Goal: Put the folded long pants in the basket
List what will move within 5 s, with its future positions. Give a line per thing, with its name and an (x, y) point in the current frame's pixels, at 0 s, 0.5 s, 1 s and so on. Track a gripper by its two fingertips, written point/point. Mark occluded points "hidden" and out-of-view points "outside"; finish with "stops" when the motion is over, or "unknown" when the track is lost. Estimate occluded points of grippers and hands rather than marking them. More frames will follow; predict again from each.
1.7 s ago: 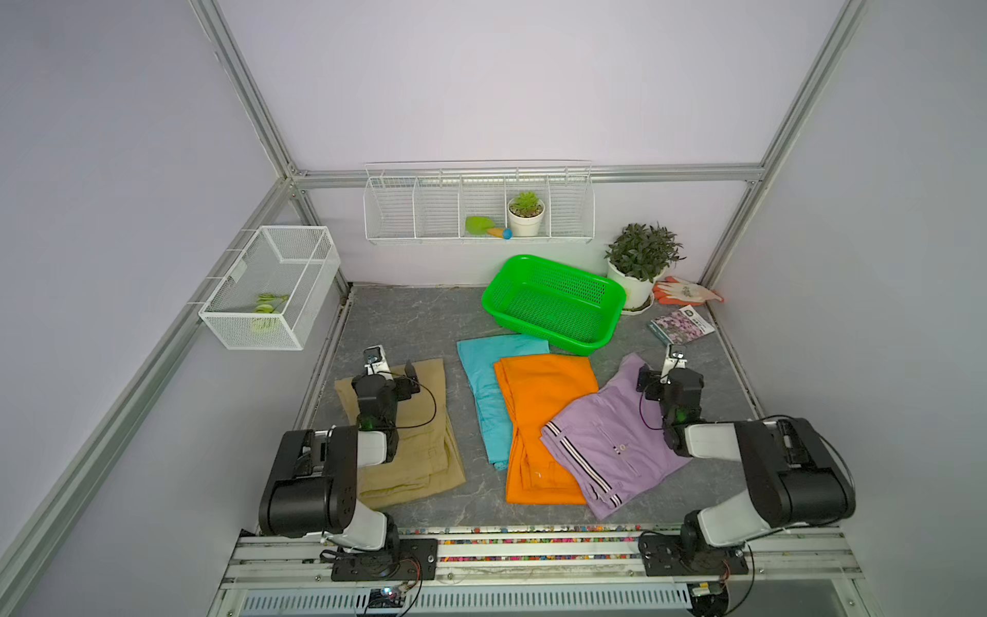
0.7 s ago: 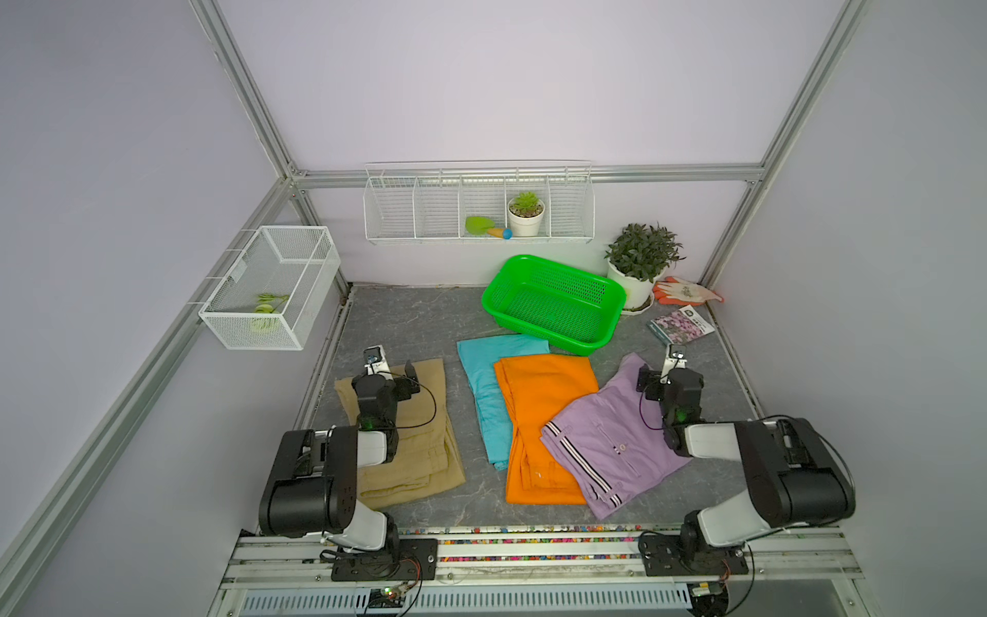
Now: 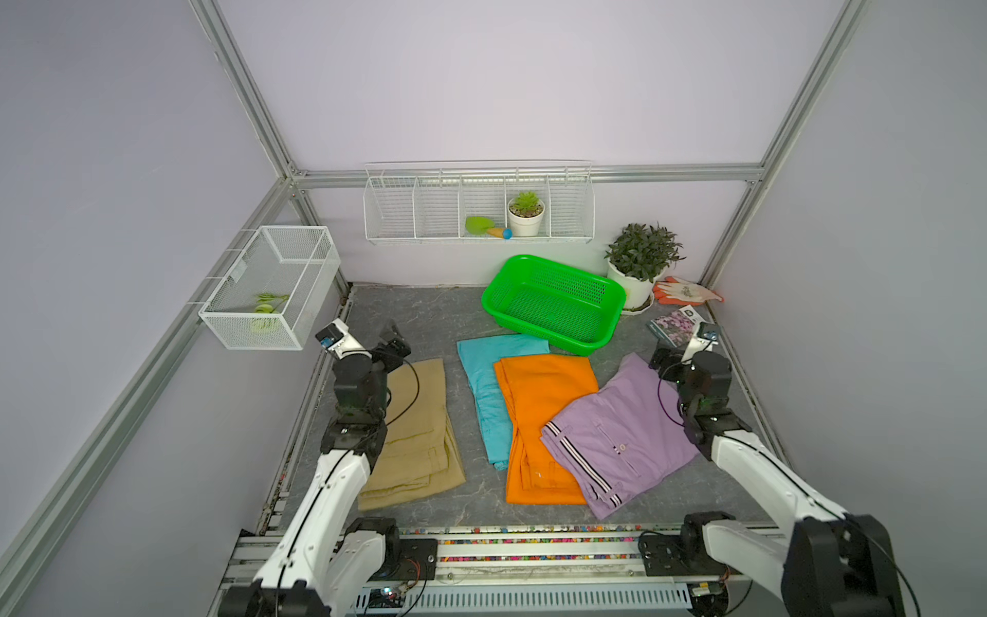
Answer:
purple folded pants: (620, 438) (620, 438) (620, 438) (620, 438) (622, 438) (598, 432) (524, 420) (524, 420) (524, 411) (524, 370) (531, 316)
robot's left gripper: (359, 344)/(393, 323) (511, 472)/(534, 460) (565, 480)/(588, 466) (571, 484)/(593, 471) (584, 469)/(590, 466) (532, 438)/(535, 437) (455, 437)/(457, 435) (453, 437)/(456, 436) (452, 437)/(455, 436) (453, 374)/(456, 372) (468, 304)/(470, 303)
robot's right gripper: (659, 340)/(699, 350) (632, 373)/(665, 381) (628, 389)/(660, 398) (626, 393)/(657, 401) (625, 393)/(656, 402) (622, 392)/(652, 401) (607, 399)/(631, 409) (578, 401)/(594, 410) (580, 404)/(581, 404) (593, 357)/(594, 358) (593, 315)/(594, 316)

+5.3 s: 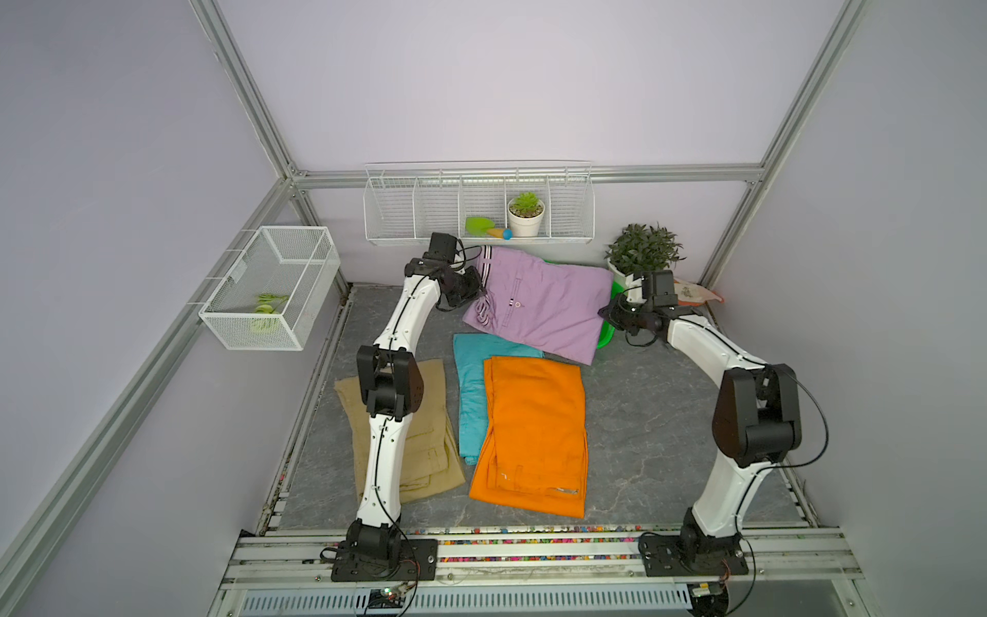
purple folded pants: (541, 304) (549, 296) (556, 298) (571, 312) (589, 329) (593, 335) stops
orange folded pants: (532, 438) (532, 438) (532, 438) (531, 444) (530, 453) stops
green plastic basket: (554, 304) (554, 304) (555, 305) (570, 316) (588, 330) stops
robot's left gripper: (485, 293)/(487, 292) (499, 286)/(500, 284) (504, 285)/(505, 284) (514, 302)/(515, 300) (541, 328)/(543, 326) (538, 321)/(541, 319) (536, 313)/(543, 309) (535, 309)/(542, 305) (530, 309)/(539, 304) (515, 306)/(528, 299) (468, 425)/(488, 412)
robot's right gripper: (599, 312)/(600, 312) (608, 308)/(609, 308) (606, 314)/(607, 315) (622, 326)/(624, 327) (657, 350)/(658, 351) (651, 354)/(652, 355) (651, 351)/(652, 352) (645, 350)/(646, 351) (648, 347)/(649, 347) (657, 328)/(672, 339) (581, 368)/(596, 367)

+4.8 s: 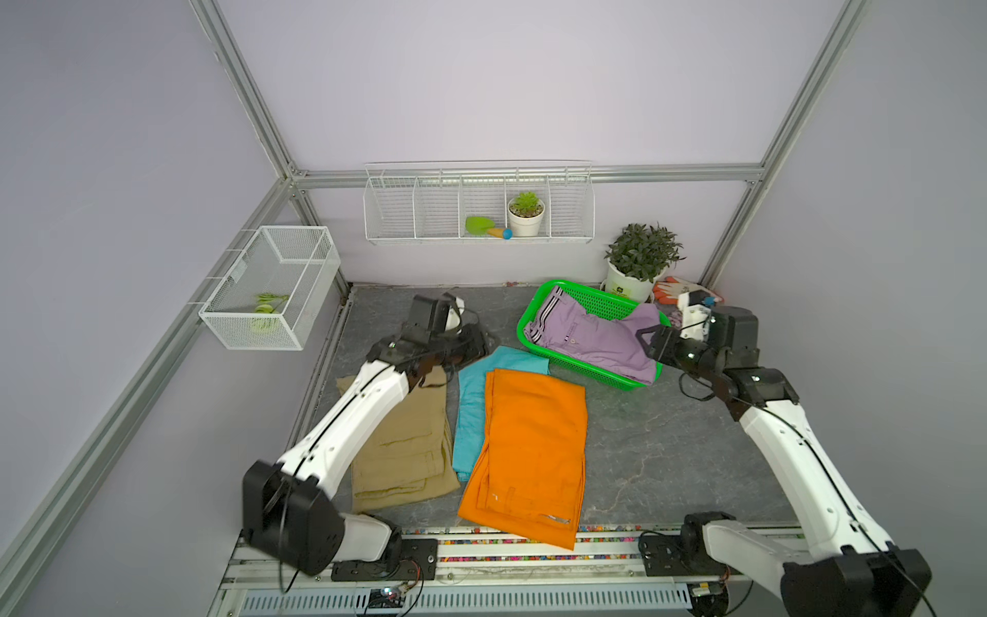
orange folded pants: (529, 458) (529, 458) (529, 458) (529, 458) (529, 458) (536, 445) (546, 430) (551, 430) (555, 428) (554, 427) (539, 398)
turquoise folded pants: (500, 412) (500, 412) (500, 412) (500, 412) (500, 412) (501, 407) (503, 401) (504, 400) (506, 397) (506, 395) (500, 392)
robot's left gripper: (482, 352)/(500, 341) (454, 470)/(473, 455) (454, 476)/(474, 460) (454, 478)/(474, 461) (454, 481)/(475, 463) (458, 478)/(479, 459) (476, 489)/(497, 470) (505, 499)/(525, 482) (519, 487)/(533, 475) (516, 478)/(519, 476) (480, 438)/(484, 435)
robot's right gripper: (636, 334)/(652, 340) (543, 405)/(557, 397) (529, 389)/(544, 373) (525, 386)/(536, 371) (531, 385)/(535, 381) (542, 365)/(544, 364) (565, 356)/(568, 355) (568, 357)/(570, 357) (568, 358)/(570, 357) (569, 360)/(572, 359) (585, 359)/(587, 358)

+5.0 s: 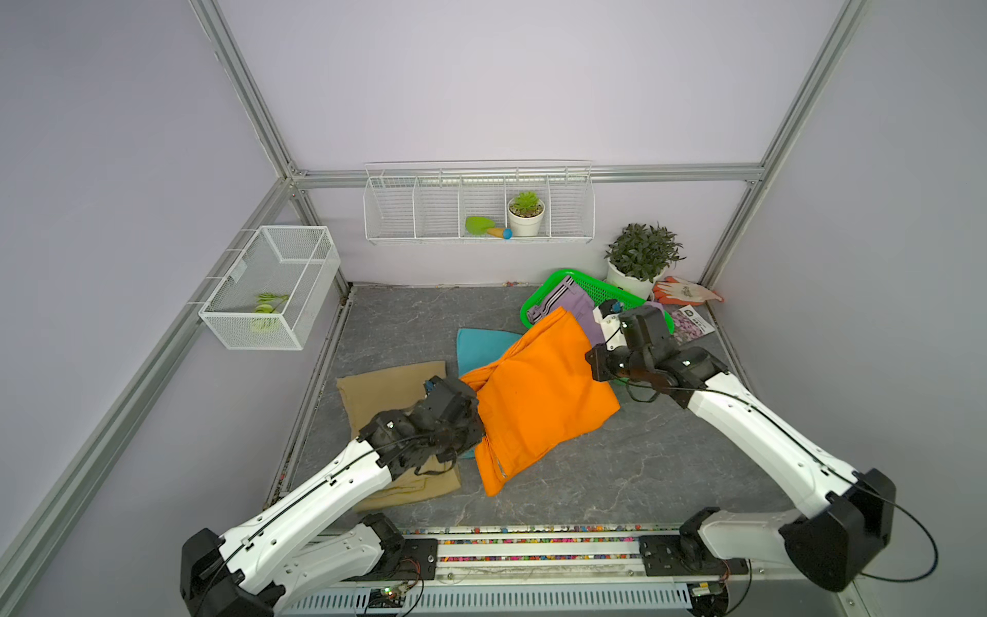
orange folded pants: (538, 396) (567, 344) (587, 322) (599, 316) (603, 316) (605, 324) (607, 328) (612, 331) (631, 352) (637, 383) (631, 395)
green plastic basket: (597, 325) (597, 325) (597, 325) (597, 325) (597, 325) (598, 322) (599, 322) (605, 324) (624, 344) (630, 375) (622, 388)
robot's left gripper: (477, 432)/(481, 429) (501, 331)/(504, 330) (528, 301)/(531, 300) (545, 293)/(547, 291) (552, 293)/(554, 292) (529, 283)/(541, 273) (519, 287)/(533, 276) (533, 306)/(541, 301) (557, 328)/(561, 326) (556, 410)/(564, 407) (548, 372)/(570, 367)
robot's right gripper: (587, 357)/(589, 356) (633, 336)/(635, 336) (654, 330)/(657, 331) (662, 330)/(665, 332) (662, 336)/(664, 337) (664, 344)/(666, 346) (666, 347)/(668, 349) (666, 348)/(668, 350) (696, 358)/(698, 360) (693, 383)/(696, 385) (680, 384)/(683, 386)

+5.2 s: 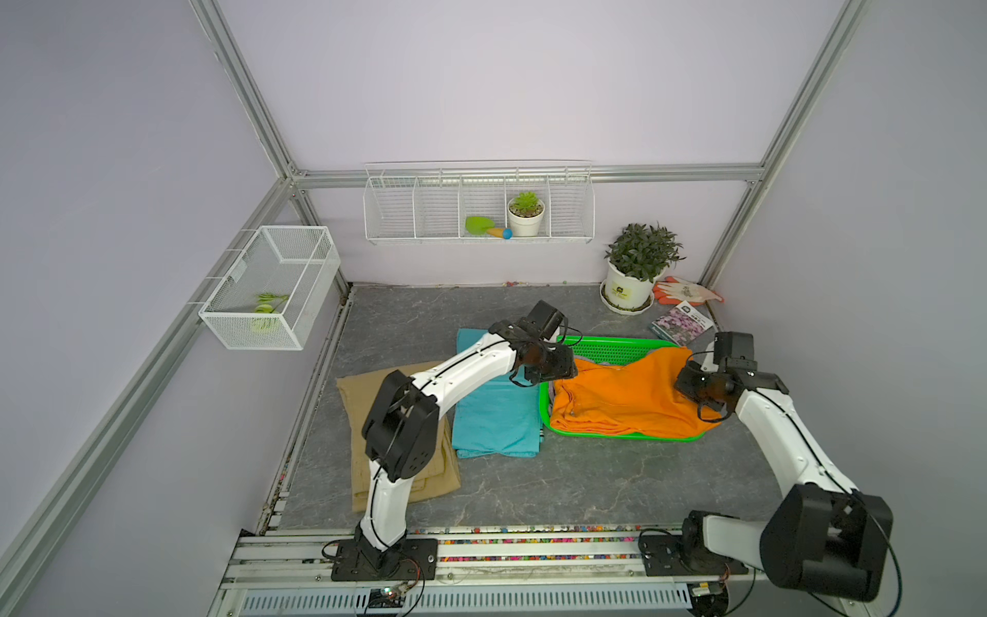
robot's left gripper: (556, 377)/(578, 374) (555, 379)/(577, 378) (552, 388)/(575, 388) (559, 391)/(560, 391) (567, 377)/(569, 377) (562, 371)/(564, 371) (557, 374)/(559, 374) (555, 371)/(556, 371) (553, 371)/(555, 371) (537, 362)/(565, 360) (476, 450)/(501, 435)
robot's right gripper: (680, 384)/(683, 386) (678, 385)/(681, 386) (676, 384)/(678, 386) (673, 384)/(675, 386) (676, 382)/(679, 384) (678, 379)/(681, 381) (682, 379)/(684, 381) (685, 372)/(687, 374) (681, 374)/(683, 376) (684, 358)/(699, 370) (610, 347)/(627, 351)

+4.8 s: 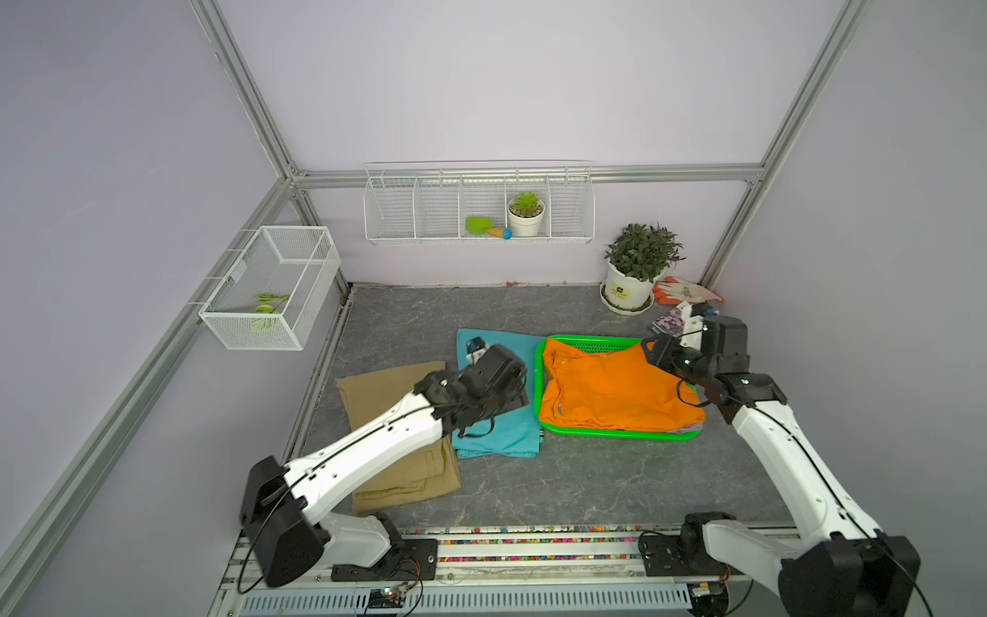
turquoise folded pants: (500, 392) (500, 392) (498, 388) (488, 376) (471, 381) (453, 395) (449, 396) (448, 396) (447, 396) (443, 393) (452, 367)
khaki folded pants: (398, 435) (398, 435) (398, 435) (384, 429) (378, 427) stops
robot's left gripper: (493, 400)/(522, 390) (487, 465)/(507, 445) (509, 453)/(517, 443) (473, 434)/(474, 433) (433, 426)/(434, 425) (393, 428)/(394, 427) (385, 430)/(386, 429) (385, 429)/(386, 429) (386, 429)/(387, 428) (379, 417)/(380, 416) (384, 394)/(385, 393)
robot's right gripper: (642, 342)/(658, 350) (576, 354)/(593, 353) (578, 358)/(595, 356) (576, 362)/(591, 361) (539, 355)/(554, 352) (482, 367)/(500, 360) (473, 369)/(492, 362) (476, 366)/(494, 358) (478, 370)/(489, 366) (475, 366)/(477, 365) (495, 330)/(497, 330)

